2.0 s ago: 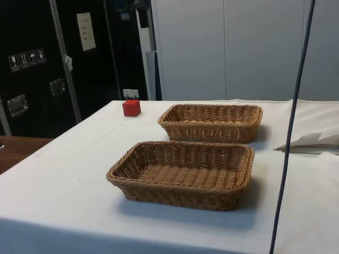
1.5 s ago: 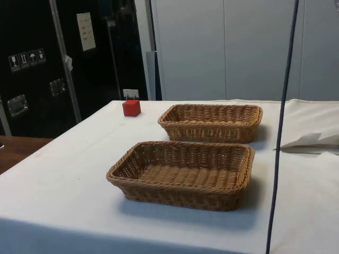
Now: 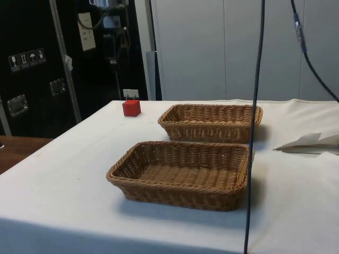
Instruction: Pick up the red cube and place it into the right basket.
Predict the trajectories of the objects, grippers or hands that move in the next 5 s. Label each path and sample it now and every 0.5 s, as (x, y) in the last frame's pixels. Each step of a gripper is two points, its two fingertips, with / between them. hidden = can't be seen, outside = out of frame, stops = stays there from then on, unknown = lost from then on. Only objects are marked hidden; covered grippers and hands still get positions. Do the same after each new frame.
black robot gripper: (114, 71)/(126, 66) (120, 84)/(132, 77) (127, 91)/(138, 84) (125, 94)/(136, 87) (123, 99)/(135, 92) (128, 102)/(138, 94) (129, 104)/(139, 97) (128, 108)/(138, 101) (129, 110)/(138, 104) (131, 112)/(135, 107) (131, 105)/(136, 101)

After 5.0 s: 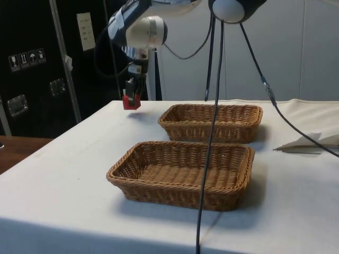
red cube: (131, 102) (138, 92) (142, 84) (147, 78) (152, 73) (159, 70) (167, 73) (172, 81) (177, 89) (183, 97) (192, 107)
black robot gripper: (131, 105)/(136, 101) (138, 94)/(141, 90) (143, 87)/(146, 83) (148, 82)/(151, 78) (153, 77)/(156, 73) (160, 74)/(163, 69) (169, 77)/(171, 72) (174, 85)/(176, 80) (179, 93)/(181, 88) (186, 101)/(187, 96) (194, 111)/(195, 106)

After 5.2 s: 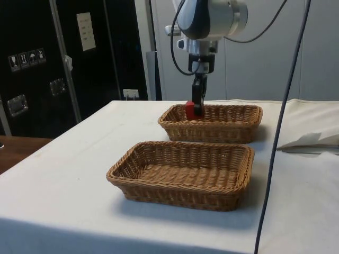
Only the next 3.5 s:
red cube: (195, 111) (203, 119) stops
black robot gripper: (198, 115)/(199, 110) (198, 119)/(200, 111) (190, 113)/(194, 105) (182, 109)/(187, 100) (172, 106)/(177, 98) (161, 104)/(167, 95) (151, 101)/(159, 92) (142, 98)/(151, 89)

